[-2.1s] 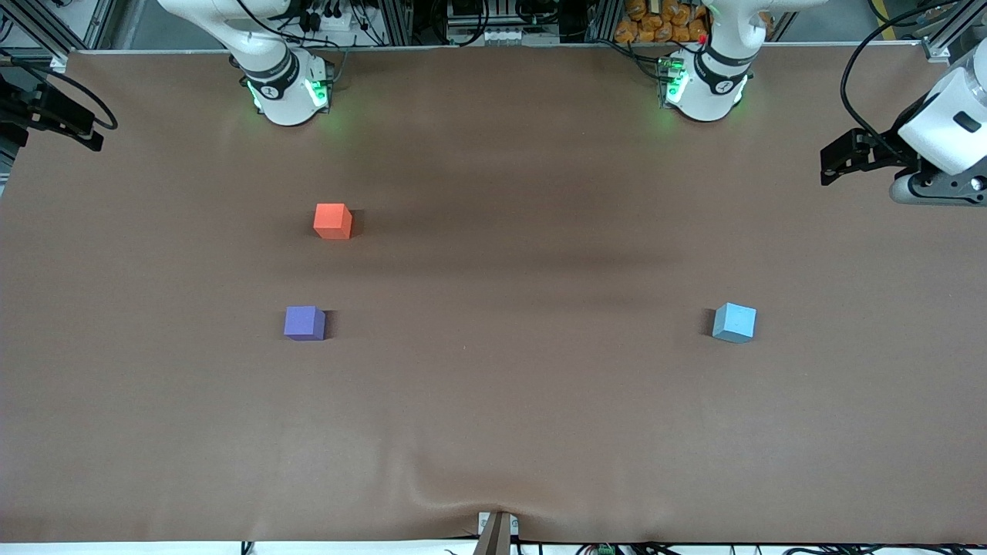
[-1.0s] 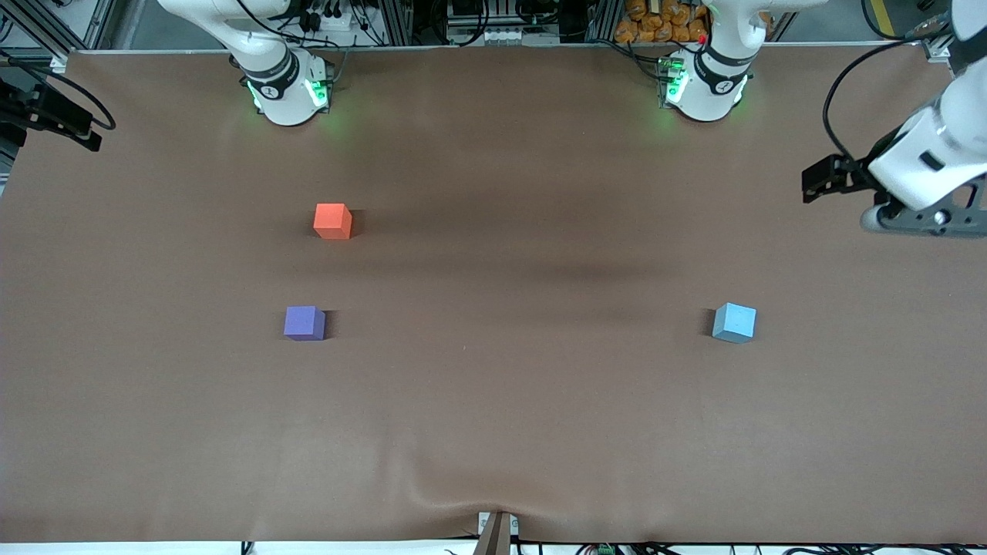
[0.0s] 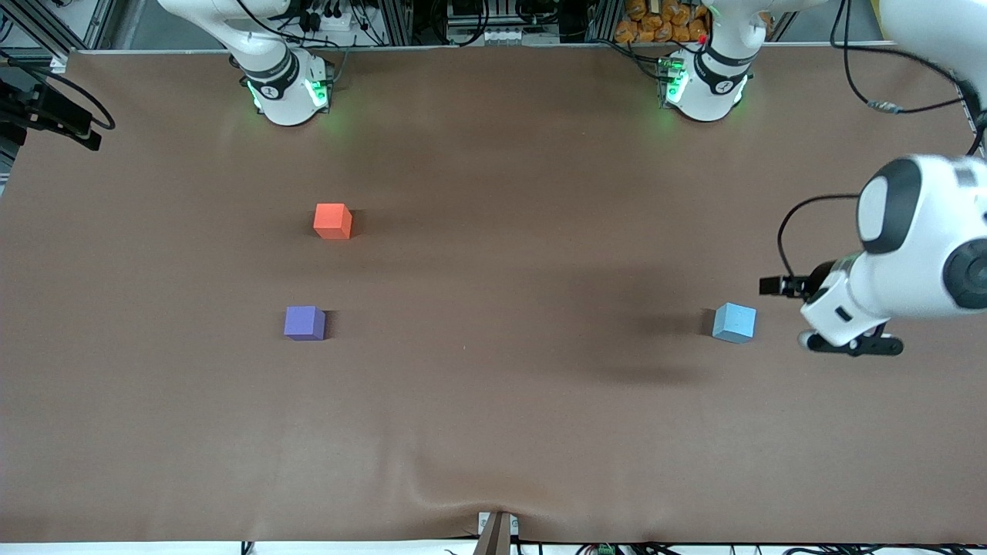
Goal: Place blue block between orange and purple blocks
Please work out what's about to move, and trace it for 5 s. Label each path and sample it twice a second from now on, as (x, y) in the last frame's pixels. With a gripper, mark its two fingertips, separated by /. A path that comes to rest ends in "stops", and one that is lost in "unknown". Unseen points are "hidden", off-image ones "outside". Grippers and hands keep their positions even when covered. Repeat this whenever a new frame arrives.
light blue block: (734, 322) (734, 322) (734, 322) (730, 315) (722, 301) hidden hidden hidden (477, 236) stops
robot's left gripper: (766, 291)/(818, 293) (723, 326)/(768, 326) (715, 323)/(758, 329) (725, 324)/(751, 327) (676, 290)/(703, 291) (539, 242)/(564, 240) (465, 237)/(486, 234) (451, 243)/(491, 240) (568, 274)/(621, 266) (712, 284)/(771, 281) (808, 224)/(874, 230)
robot's right gripper: (27, 139)/(96, 144) (27, 139)/(96, 144) (28, 138)/(97, 143) (28, 138)/(97, 143) (28, 138)/(97, 143) (31, 142)/(100, 146) (32, 144)/(101, 148) (61, 166)/(126, 169) (157, 213)/(216, 207) (281, 230)/(332, 225) (392, 234)/(438, 231)

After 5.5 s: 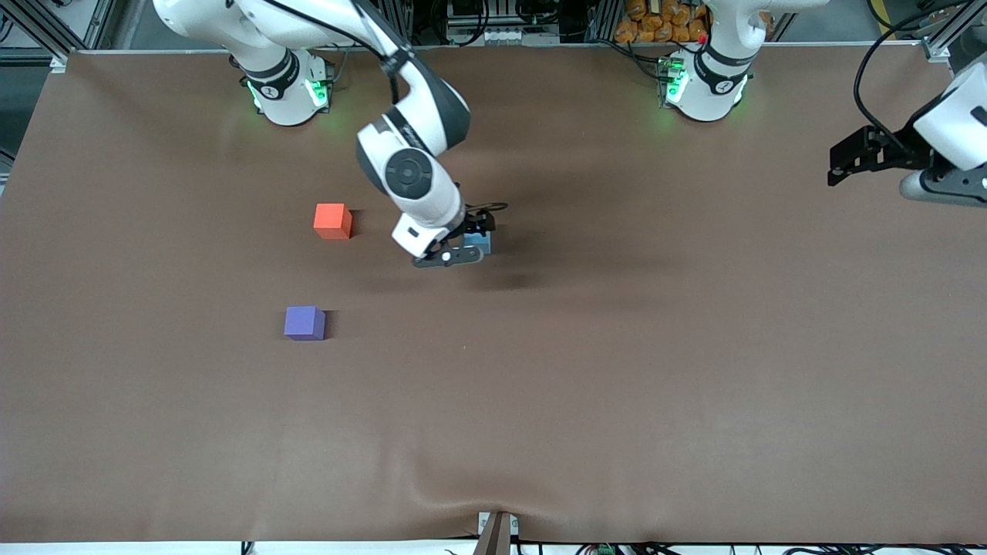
light blue block: (477, 236) (477, 236) (477, 236) (399, 254) (322, 271) (314, 273) (316, 271) stops
robot's left gripper: (832, 180)/(899, 188) (853, 173)/(920, 177) (863, 172)/(930, 175) (865, 180)/(933, 182) (858, 187)/(926, 190) (851, 188)/(918, 192) stops
robot's right gripper: (441, 238)/(482, 232) (458, 232)/(497, 227) (465, 231)/(498, 226) (438, 237)/(461, 236) (307, 261)/(332, 259) (300, 264)/(323, 263) (304, 263)/(325, 262) (307, 261)/(328, 261) (307, 261)/(328, 261) (302, 261)/(334, 261) (270, 253)/(314, 249)

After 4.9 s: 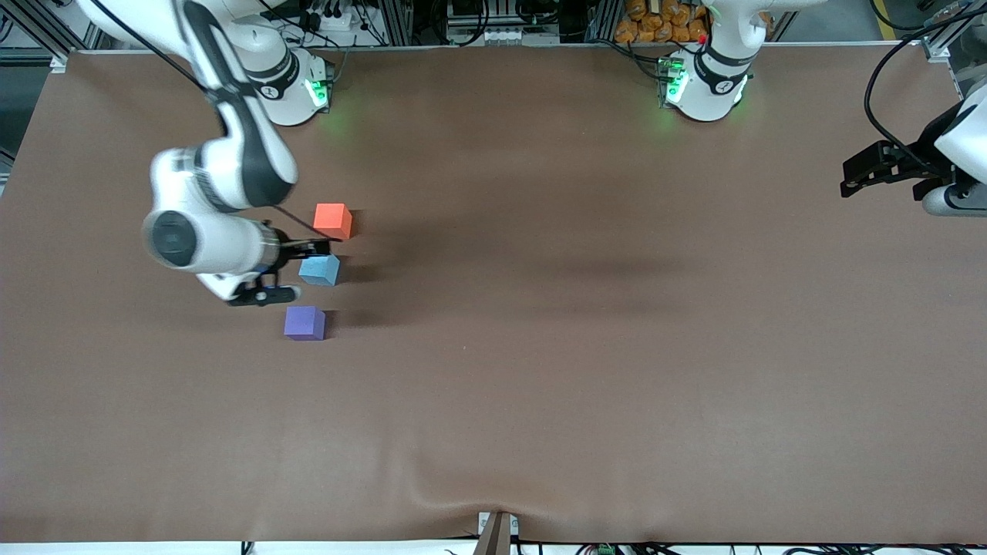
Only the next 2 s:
robot's right gripper: (281, 254)/(323, 250) (176, 252)/(229, 244) (126, 230)/(183, 219) (68, 171)/(133, 164) (74, 162)/(137, 157)

